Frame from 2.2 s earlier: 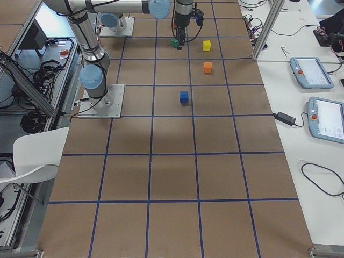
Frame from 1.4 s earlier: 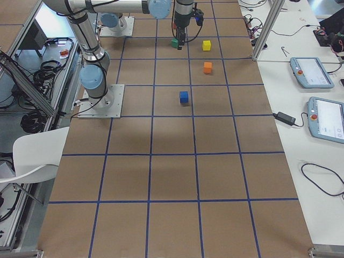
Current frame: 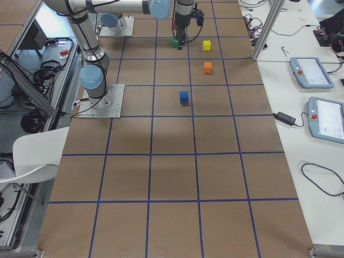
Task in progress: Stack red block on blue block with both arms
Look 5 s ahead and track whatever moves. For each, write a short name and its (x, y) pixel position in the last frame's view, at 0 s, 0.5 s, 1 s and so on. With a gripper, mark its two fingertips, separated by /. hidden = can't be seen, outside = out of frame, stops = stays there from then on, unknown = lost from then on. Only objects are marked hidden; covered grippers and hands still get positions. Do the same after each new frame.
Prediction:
robot's left gripper: outside outside outside (179, 7)/(178, 13) (177, 12)/(176, 18) (178, 18)/(176, 24) (177, 21)/(175, 26) (178, 20)/(177, 24) (186, 15)/(186, 19) (194, 27)/(194, 31) (192, 42)/(193, 46)

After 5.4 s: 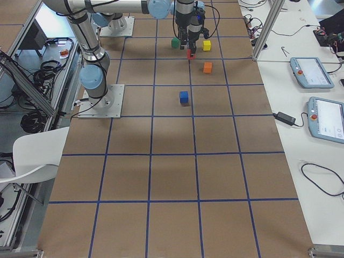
robot's left gripper: (191, 51)/(192, 55) (192, 47)/(194, 53) (195, 22)/(197, 29) outside/(190, 2) outside stops
robot's right gripper: (180, 38)/(182, 48) (180, 38)/(182, 49) (180, 38)/(182, 49) (185, 38)/(188, 49) (191, 39)/(193, 49) (192, 41)/(195, 50) (192, 44)/(194, 53) (191, 47)/(193, 56) (190, 49)/(191, 58) stops

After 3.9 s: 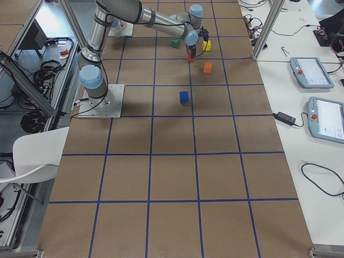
red block: (191, 56) (191, 56) (191, 55) (192, 56) (195, 59) (193, 71) (189, 88) (186, 90) stops
robot's right gripper: (190, 49)/(192, 58) (189, 50)/(191, 59) (190, 52)/(191, 57) (194, 45)/(195, 50) (196, 51)/(197, 57) (191, 70)/(192, 77) (189, 85)/(190, 91) (185, 87)/(186, 93) stops

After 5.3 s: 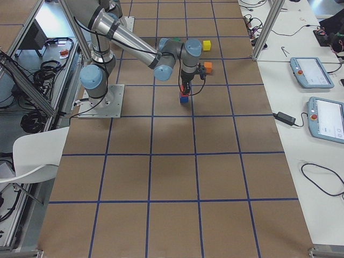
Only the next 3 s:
robot's right gripper: (184, 87)/(185, 94) (183, 85)/(185, 96) (184, 81)/(186, 93) (183, 61)/(184, 72) (181, 41)/(183, 51) (180, 36)/(180, 46) (180, 35)/(180, 46)

